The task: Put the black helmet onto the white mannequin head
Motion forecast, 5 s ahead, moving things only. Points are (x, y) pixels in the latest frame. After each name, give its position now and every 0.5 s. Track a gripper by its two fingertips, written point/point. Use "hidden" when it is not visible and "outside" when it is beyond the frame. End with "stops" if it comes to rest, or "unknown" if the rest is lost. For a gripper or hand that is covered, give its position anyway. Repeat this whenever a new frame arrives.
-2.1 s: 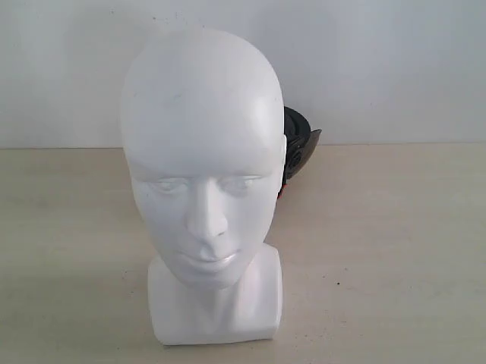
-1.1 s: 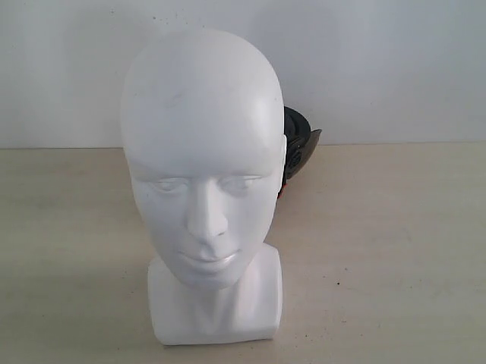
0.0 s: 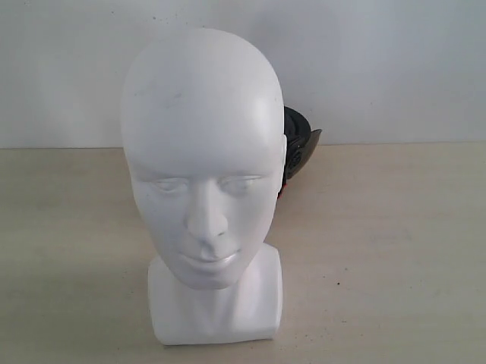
black helmet with tinted visor: (262, 155) (262, 155) (262, 155) (262, 155) (262, 155) (262, 155) (262, 155) (269, 156) (280, 157) (327, 175) (352, 201)
right gripper: outside outside outside (387, 75)/(401, 84) (343, 101)/(357, 101) (301, 115)/(323, 118) (291, 129)/(317, 149) (304, 140)/(324, 159) (323, 145)/(334, 157) (385, 150)/(395, 161) (422, 179)/(430, 189)

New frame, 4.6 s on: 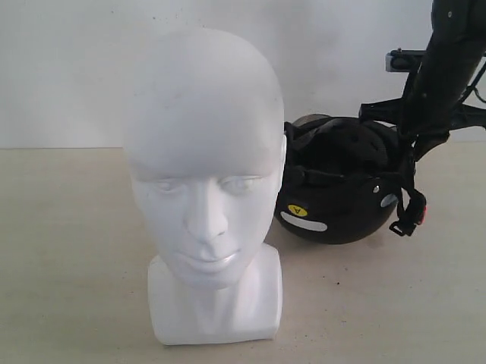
black helmet with tinted visor: (338, 179) (356, 207) (373, 234) (391, 262) (391, 264) (396, 261) (403, 262) (400, 261) stops
right gripper: (399, 152)/(409, 162) (428, 186)/(435, 195) (456, 220)/(460, 229) (484, 254)/(484, 262) (481, 253)/(484, 260) (465, 231)/(484, 239) (484, 220)/(484, 227) (452, 233)/(482, 251) (416, 252)/(459, 281) (400, 262)/(427, 295) (391, 262)/(410, 300)

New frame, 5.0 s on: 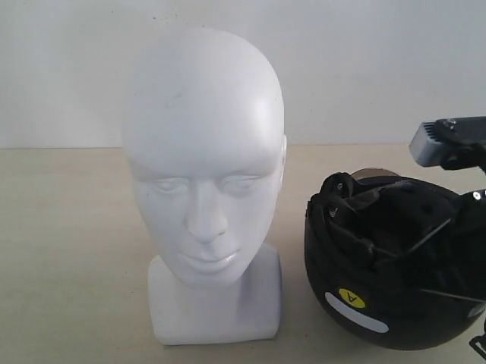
black helmet with tinted visor: (399, 260) (402, 253) (406, 246) (410, 240) (413, 238) (414, 240) (415, 242) (416, 243) (417, 241) (423, 235) (445, 180)
right gripper: (391, 262)/(410, 300) (381, 229)/(401, 259) (371, 196)/(392, 219) (361, 163)/(384, 178) (389, 233)/(402, 257) (390, 262)/(390, 288) (385, 281)/(369, 307) (381, 282)/(364, 308) (381, 277)/(368, 302) (388, 270)/(376, 292) (409, 212)/(394, 231)

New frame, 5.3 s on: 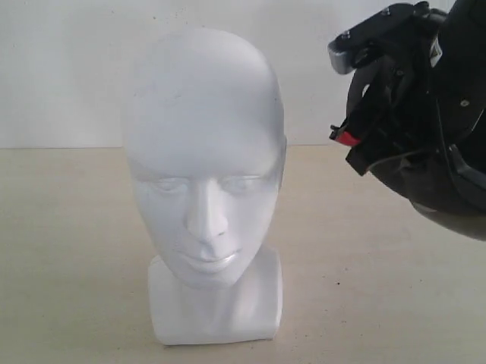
black helmet with tinted visor: (450, 118) (469, 53) (429, 27) (367, 8) hidden hidden hidden hidden hidden hidden (194, 0)
right gripper: (414, 148)/(399, 167) (440, 49)/(425, 68) outside outside outside outside outside outside outside outside outside

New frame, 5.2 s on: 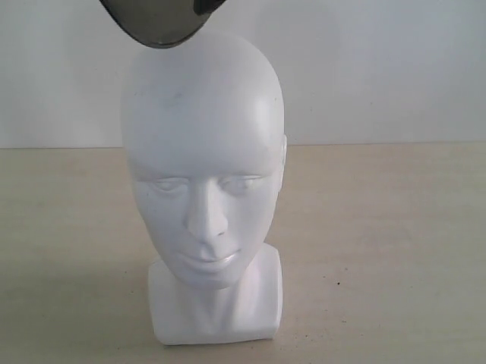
black helmet with tinted visor: (194, 0) (170, 0) (137, 0) (76, 0) (79, 0) (88, 0) (101, 0) (112, 28) (132, 71) (149, 89) (167, 100)
right gripper: outside outside outside outside outside outside (201, 0)/(186, 0) (207, 0)/(192, 0) (209, 18)/(192, 3) (233, 38)/(219, 20) (257, 57)/(243, 41)

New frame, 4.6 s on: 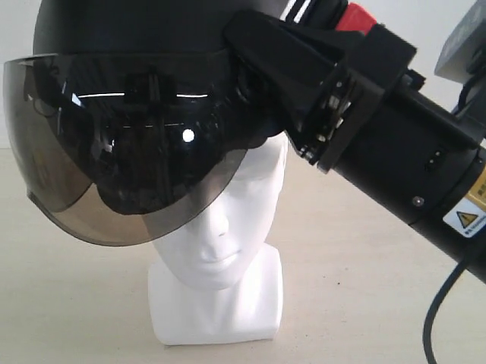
black helmet with tinted visor: (152, 91) (171, 102) (176, 109) (181, 115) (186, 121) stops
right gripper: (239, 42)/(226, 24) (262, 61)/(248, 45) (282, 85)/(274, 71) (303, 109)/(301, 96) (323, 133)/(328, 121) (319, 155)/(327, 146) (334, 163)/(339, 153) (323, 144)/(327, 130) (308, 144)/(305, 121) (310, 155)/(304, 125) (311, 158)/(305, 127)
left gripper: outside outside outside outside (175, 0)/(156, 15) (186, 0)/(167, 15) (184, 0)/(165, 17) (205, 0)/(182, 23) stops

